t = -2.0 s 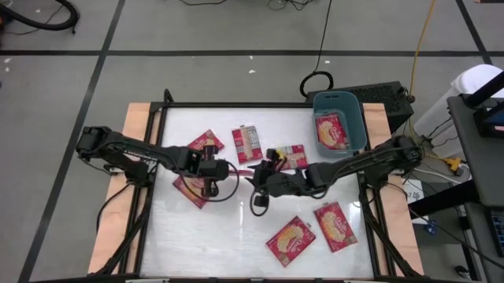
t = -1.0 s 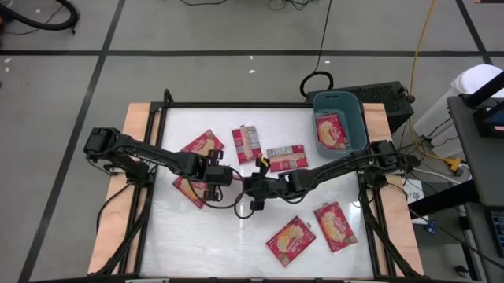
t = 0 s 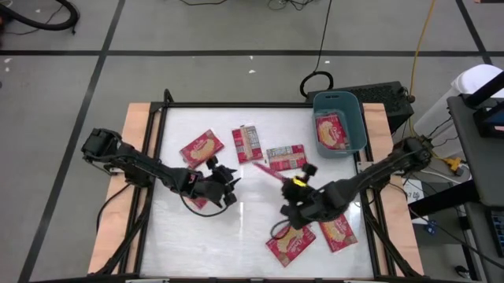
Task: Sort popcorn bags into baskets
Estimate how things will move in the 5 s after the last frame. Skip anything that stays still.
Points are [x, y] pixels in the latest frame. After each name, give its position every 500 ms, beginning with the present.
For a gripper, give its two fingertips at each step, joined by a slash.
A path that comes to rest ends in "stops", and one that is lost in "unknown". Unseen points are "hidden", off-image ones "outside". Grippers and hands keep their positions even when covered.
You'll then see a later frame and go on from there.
red popcorn bag: [269, 171] [297, 142] [331, 109] [334, 111] [331, 112] [328, 119] [330, 125] stops
robot's left gripper: [237, 170]/[240, 178] [240, 178]/[243, 185] [240, 182]/[243, 189] [240, 181]/[243, 189] [240, 182]/[243, 190] [240, 182]/[243, 190] [240, 182]/[243, 189] [237, 181]/[240, 188] [228, 184]/[231, 195] [217, 185]/[216, 196] [217, 184]/[216, 191]
robot's right gripper: [283, 178]/[283, 177] [307, 149]/[307, 148] [337, 118]/[337, 118] [338, 120]/[338, 120] [334, 121]/[335, 121] [330, 124]/[334, 124] [322, 122]/[329, 121] [298, 166]/[301, 159] [286, 198]/[288, 189] [282, 207]/[283, 198] [282, 208]/[283, 199]

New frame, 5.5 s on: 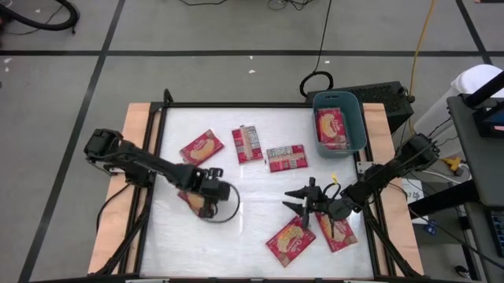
red popcorn bag: [195, 197] [204, 212] [213, 225] [214, 227] [214, 226] [212, 226] [217, 215] [226, 197] [257, 152] [299, 125] [322, 116]
robot's left gripper: [220, 197]/[220, 197] [228, 224]/[228, 224] [227, 239]/[226, 239] [226, 240]/[226, 240] [228, 236]/[228, 236] [229, 237]/[229, 237] [234, 232]/[232, 234] [223, 205]/[226, 216] [219, 192]/[222, 198] [224, 190]/[226, 197] [226, 188]/[229, 194]
robot's right gripper: [282, 201]/[285, 193] [261, 195]/[264, 188] [230, 210]/[231, 200] [224, 203]/[227, 198] [221, 209]/[225, 206] [213, 216]/[216, 213] [214, 210]/[215, 210] [224, 191]/[224, 191] [261, 147]/[262, 146] [308, 117]/[308, 117] [332, 105]/[333, 105]

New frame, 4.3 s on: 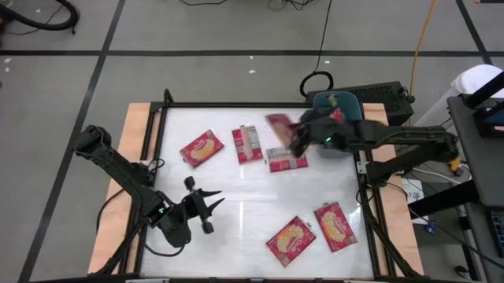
red popcorn bag: [284, 131] [320, 116] [325, 116] [329, 116] [330, 116] [330, 119] stops
robot's left gripper: [222, 191]/[225, 198] [226, 187]/[229, 194] [227, 188]/[229, 195] [227, 189]/[230, 196] [228, 190]/[230, 196] [228, 190]/[230, 196] [229, 178]/[232, 184] [214, 152]/[220, 160] [215, 142]/[222, 151] [212, 142]/[220, 153] [208, 146]/[214, 155]
robot's right gripper: [290, 126]/[290, 126] [326, 110]/[326, 110] [333, 104]/[333, 104] [331, 105]/[332, 105] [333, 105]/[334, 105] [333, 100]/[339, 99] [304, 131]/[309, 125] [280, 173]/[283, 164] [270, 190]/[272, 180] stops

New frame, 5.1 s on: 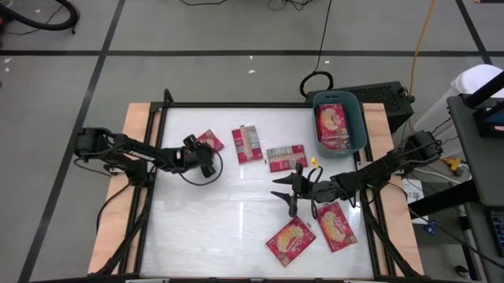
red popcorn bag: [202, 149] [202, 145] [228, 173] [231, 188] [233, 201] [235, 202] [237, 186] [241, 189] [242, 194] [240, 202] [242, 205]
robot's left gripper: [208, 147]/[213, 155] [213, 152]/[213, 152] [231, 178]/[231, 178] [230, 200]/[230, 200] [230, 203]/[230, 203] [231, 204]/[231, 204] [230, 187]/[231, 196] [235, 187]/[236, 197] [236, 195]/[236, 195] [232, 208]/[232, 209] [236, 211]/[236, 211]
robot's right gripper: [270, 191]/[272, 181] [271, 195]/[272, 186] [272, 188]/[275, 182] [266, 197]/[269, 189] [243, 202]/[246, 188] [242, 200]/[242, 200] [253, 187]/[253, 187] [252, 191]/[252, 191] [262, 190]/[262, 186] [270, 191]/[273, 184] [266, 199]/[267, 196]

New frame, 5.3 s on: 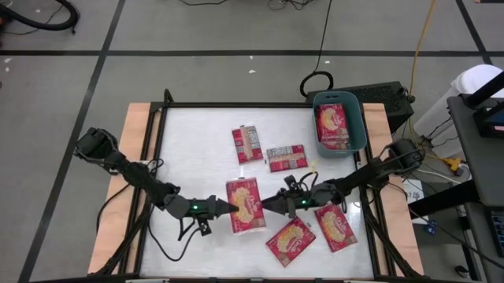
red popcorn bag: [246, 206] [247, 207] [252, 187] [291, 138] [319, 116] [329, 113] [331, 117] [331, 122] stops
robot's left gripper: [239, 210]/[239, 210] [240, 209]/[240, 210] [237, 186]/[238, 195] [234, 171]/[239, 185] [239, 174]/[242, 186] stops
robot's right gripper: [262, 205]/[261, 202] [253, 205]/[253, 203] [259, 188]/[259, 187] [298, 143]/[298, 143] [324, 117]/[324, 117] [335, 109]/[336, 109] [332, 111]/[334, 111] [330, 109]/[336, 107] [332, 122]/[337, 120] [324, 122]/[331, 120] [341, 112]/[341, 111]

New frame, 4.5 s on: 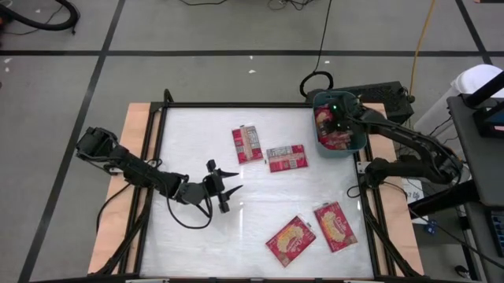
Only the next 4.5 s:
red popcorn bag: [291, 241] [291, 241] [291, 241] [291, 241] [291, 241] [291, 241] [291, 241] [291, 241] [291, 241] [277, 228]
robot's left gripper: [239, 174]/[243, 185] [239, 175]/[242, 186] [239, 178]/[242, 190] [239, 177]/[242, 189] [239, 178]/[242, 190] [239, 179]/[242, 190] [239, 177]/[243, 188] [240, 187]/[242, 199] [239, 192]/[241, 204] [239, 194]/[240, 206]
robot's right gripper: [324, 122]/[331, 120] [341, 112]/[341, 111] [344, 113]/[347, 112] [350, 109]/[359, 105] [340, 120]/[345, 118] [332, 120]/[333, 120] [314, 143]/[316, 142] [291, 188]/[292, 186] [285, 233]/[285, 231] [270, 222]/[270, 220]

